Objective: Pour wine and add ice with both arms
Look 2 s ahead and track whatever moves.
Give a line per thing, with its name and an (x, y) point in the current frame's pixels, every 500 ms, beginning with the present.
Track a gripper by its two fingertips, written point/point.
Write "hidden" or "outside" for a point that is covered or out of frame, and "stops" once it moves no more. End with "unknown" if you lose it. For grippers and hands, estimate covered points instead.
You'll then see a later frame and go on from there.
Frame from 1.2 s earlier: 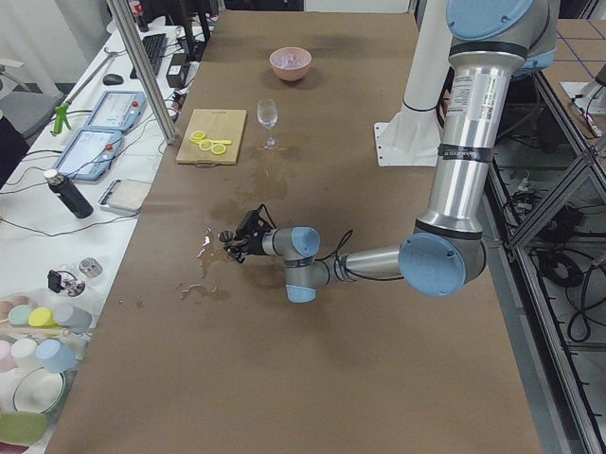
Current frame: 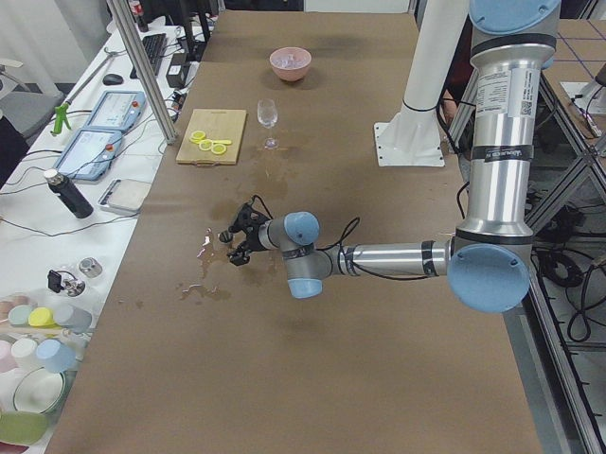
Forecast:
robot's left gripper: (229, 256)/(242, 232) (218, 256)/(228, 228) (207, 270)/(219, 240) (206, 277)/(219, 246) (206, 278)/(219, 247)

